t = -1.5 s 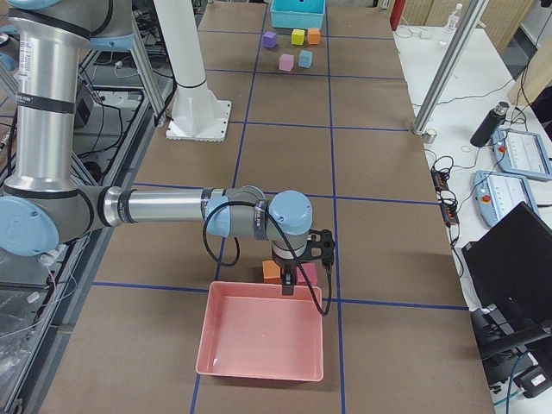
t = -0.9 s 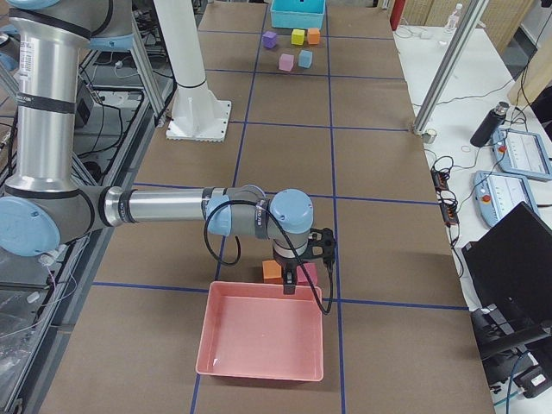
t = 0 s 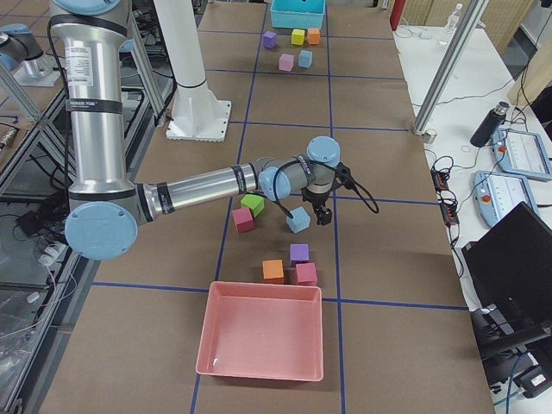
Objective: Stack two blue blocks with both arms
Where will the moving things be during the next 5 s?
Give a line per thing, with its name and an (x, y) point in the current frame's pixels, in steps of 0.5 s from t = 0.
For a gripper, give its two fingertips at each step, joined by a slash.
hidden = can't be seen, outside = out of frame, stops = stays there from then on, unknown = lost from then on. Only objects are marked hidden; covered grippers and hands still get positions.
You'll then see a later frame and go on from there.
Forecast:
light blue block: (298, 220) (298, 220) (298, 220) (298, 220) (298, 220) (299, 216) (306, 190) (313, 163) (309, 145) (301, 131) (293, 116)
robot's right gripper: (306, 203)/(319, 224) (303, 190)/(315, 208) (303, 200)/(315, 218) (299, 204)/(310, 222) (294, 210)/(305, 228) (292, 214)/(300, 228) (299, 208)/(305, 220) (314, 166)/(318, 176) (306, 128)/(306, 137) (297, 115)/(296, 123) (293, 115)/(292, 123)

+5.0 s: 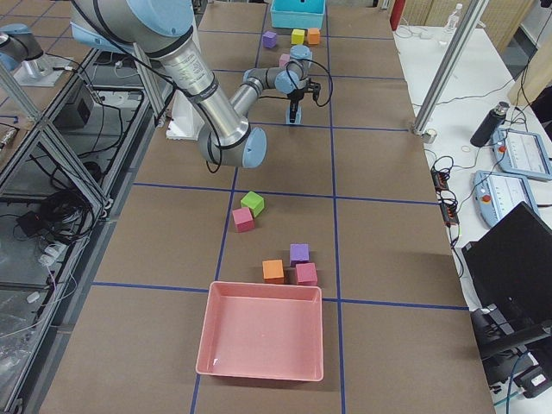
robot's left gripper: outside/(302, 2) outside/(302, 2) outside/(302, 2) outside/(302, 2) outside/(303, 1) outside outside/(313, 0) (322, 3)/(316, 9) (318, 22)/(314, 28) (312, 41)/(307, 48) (308, 49)/(303, 56)
robot's right gripper: (293, 115)/(292, 123) (292, 118)/(292, 126) (293, 117)/(292, 127) (299, 103)/(298, 117) (311, 106)/(311, 120) (318, 145)/(323, 162) (307, 207)/(315, 230) (278, 255)/(284, 284) (272, 262)/(276, 292) stops

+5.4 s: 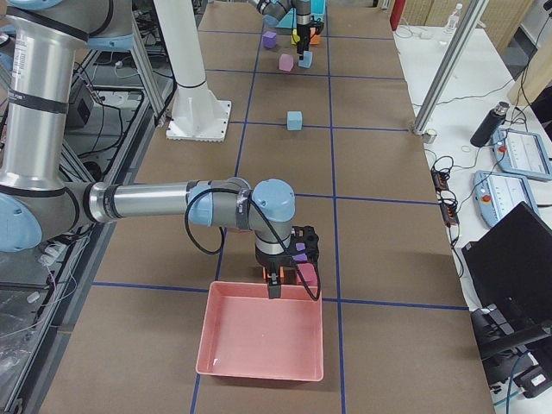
light blue block: (305, 59) (305, 59) (306, 64) (307, 73) (308, 82) (303, 94) (298, 106) stops
robot's left gripper: (307, 52)/(301, 60) (307, 58)/(302, 65) (306, 61)/(303, 66) (313, 64)/(311, 68) (308, 83)/(308, 88) (299, 103)/(299, 110) (298, 107)/(299, 115) stops

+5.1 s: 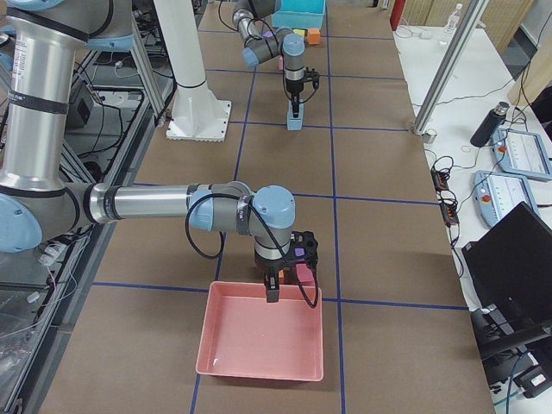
robot's left gripper: (296, 110)/(296, 117) (295, 110)/(295, 118) (295, 109)/(295, 118) (294, 103)/(294, 114) (297, 84)/(297, 94) (307, 62)/(304, 72) (320, 28)/(314, 37) outside/(314, 5) outside outside outside

